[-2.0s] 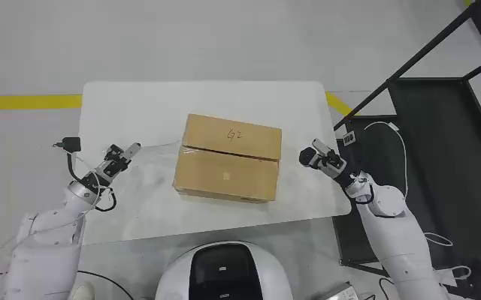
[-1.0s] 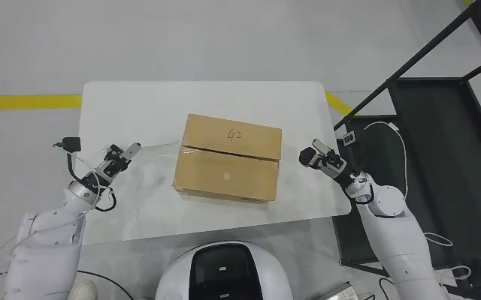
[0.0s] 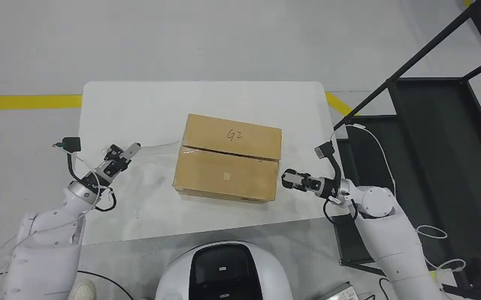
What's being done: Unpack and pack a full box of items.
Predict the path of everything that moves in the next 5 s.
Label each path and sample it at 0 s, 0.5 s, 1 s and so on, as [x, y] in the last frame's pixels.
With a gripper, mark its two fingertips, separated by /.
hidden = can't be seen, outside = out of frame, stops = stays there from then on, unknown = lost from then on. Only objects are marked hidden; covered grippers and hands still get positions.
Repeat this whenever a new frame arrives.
robot's right gripper: [286, 176]/[281, 176] [283, 176]/[279, 175] [283, 175]/[277, 172] [279, 177]/[271, 175] [294, 176]/[275, 176] [273, 220]/[263, 205] [260, 252]/[256, 228] [250, 247]/[254, 226] [249, 230]/[257, 214] [274, 206]/[265, 201] [284, 151]/[270, 169]

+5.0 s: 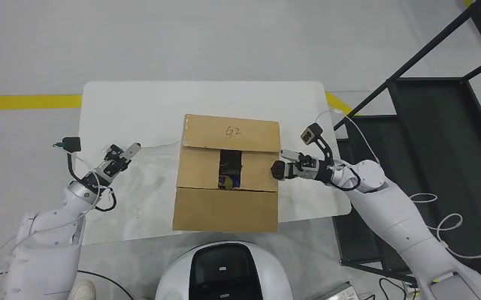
brown cardboard box: [228, 167] [231, 167] [232, 167] [232, 167] [232, 167] [232, 162] [232, 157] stops
robot's right gripper: [284, 151]/[270, 169] [281, 129]/[269, 155] [274, 133]/[266, 157] [279, 108]/[266, 134] [278, 100]/[265, 125] [281, 91]/[268, 117] [277, 61]/[268, 94] [270, 62]/[268, 95] [266, 70]/[267, 102] [265, 69]/[258, 99] [251, 113]/[245, 135]

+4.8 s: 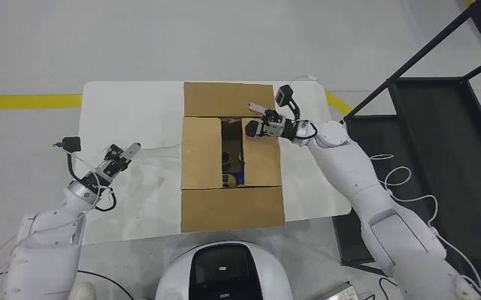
robot's left gripper: [125, 147]/[139, 146] [125, 147]/[139, 146] [125, 147]/[139, 146] [131, 147]/[145, 151] [141, 148]/[146, 151] [141, 145]/[146, 147] [141, 145]/[146, 147] [140, 142]/[145, 141] [119, 129]/[108, 128] [108, 129]/[92, 129] [125, 128]/[110, 129]
robot's right gripper: [251, 103]/[245, 127] [250, 121]/[248, 144] [245, 131]/[246, 151] [234, 140]/[238, 158] [221, 149]/[232, 164] [221, 149]/[232, 163] [210, 155]/[227, 169] [199, 162]/[214, 174] [171, 175]/[183, 179] [154, 180]/[172, 182] [153, 185]/[172, 185]

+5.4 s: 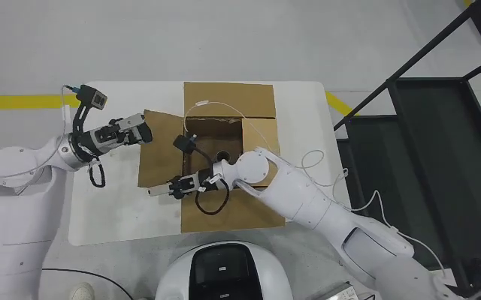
robot's left gripper: [154, 128]/[141, 117] [148, 127]/[151, 114] [158, 144]/[180, 140] [179, 158]/[201, 158] [174, 141]/[191, 144] [201, 137]/[220, 137] [205, 138]/[224, 138] [223, 138]/[243, 134] [240, 134]/[264, 126] [237, 134]/[262, 125] [246, 134]/[266, 120]
robot's right gripper: [150, 192]/[172, 189] [190, 174]/[196, 177] [246, 158]/[234, 163] [248, 158]/[236, 165] [258, 161]/[244, 169] [286, 162]/[265, 174] [286, 163]/[264, 175] [276, 186]/[263, 196] [286, 183]/[266, 194] [288, 180]/[267, 192] [276, 186]/[261, 197]

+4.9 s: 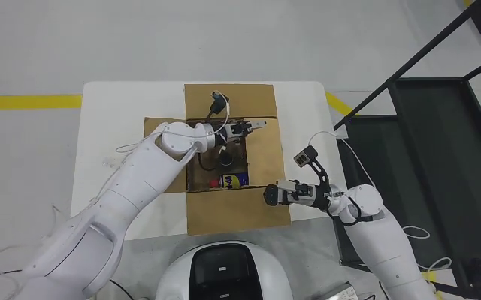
robot's left gripper: [244, 136]/[265, 122] [260, 128]/[274, 115] [274, 139]/[288, 128] [266, 137]/[277, 129] [249, 141]/[259, 139] [219, 129]/[226, 129] [180, 113]/[178, 106] [171, 112]/[166, 104] [138, 118]/[128, 113] [115, 119]/[101, 112] [115, 119]/[101, 112]
robot's right gripper: [279, 182]/[262, 194] [260, 197]/[254, 206] [276, 178]/[261, 188] [308, 161]/[281, 167] [331, 132]/[307, 141] [303, 129]/[297, 144] [290, 139]/[286, 153] [289, 139]/[283, 142] [232, 159]/[246, 149] stops

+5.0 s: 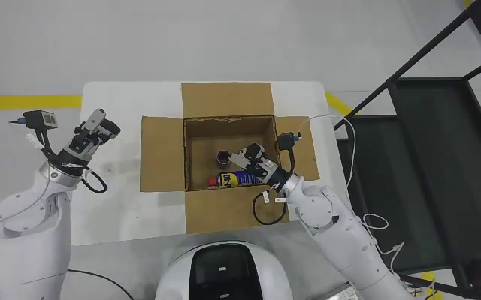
robot's right gripper: [230, 158]/[246, 148] [230, 158]/[246, 148] [230, 158]/[246, 148] [230, 158]/[246, 148] [226, 156]/[246, 146] [212, 157]/[246, 143] [212, 162]/[245, 148] [203, 171]/[236, 152] [203, 171]/[234, 153] [211, 162]/[221, 157] [213, 159]/[224, 152]

